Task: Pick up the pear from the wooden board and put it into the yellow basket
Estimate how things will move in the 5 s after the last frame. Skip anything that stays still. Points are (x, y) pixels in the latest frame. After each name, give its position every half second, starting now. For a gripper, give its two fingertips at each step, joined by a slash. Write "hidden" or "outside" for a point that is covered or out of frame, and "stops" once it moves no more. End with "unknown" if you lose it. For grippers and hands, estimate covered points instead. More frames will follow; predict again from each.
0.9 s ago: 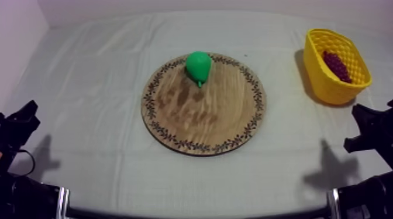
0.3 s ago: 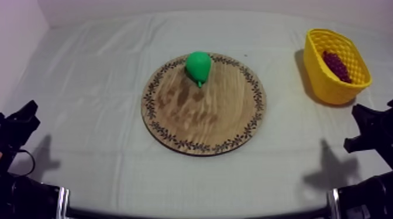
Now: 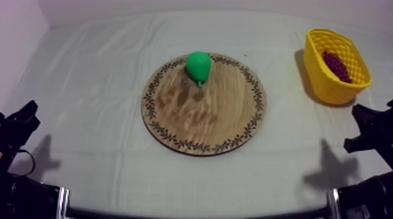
robot's right gripper: (358, 110)/(358, 110) (357, 110)/(357, 110) (362, 100)/(362, 100) (359, 53)/(359, 53) (305, 0)/outside outside outside (195, 6)/(195, 6) (188, 18)/(207, 11) (178, 33)/(224, 17) (185, 55)/(222, 38)

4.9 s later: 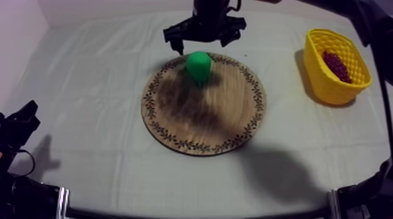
green pear: (198, 67) (198, 67) (199, 67) (218, 47) (249, 22) (311, 11) (350, 31) (346, 49) (342, 66) (340, 76) hidden
robot's right gripper: (184, 55)/(223, 37) (181, 64)/(214, 47) (186, 70)/(212, 57) (193, 60)/(216, 49) (234, 19)/(260, 10) (299, 3)/outside (339, 31)/(363, 31) (326, 55)/(350, 55) (325, 50)/(347, 50) (353, 11)/(356, 12) (363, 38)/(364, 38)

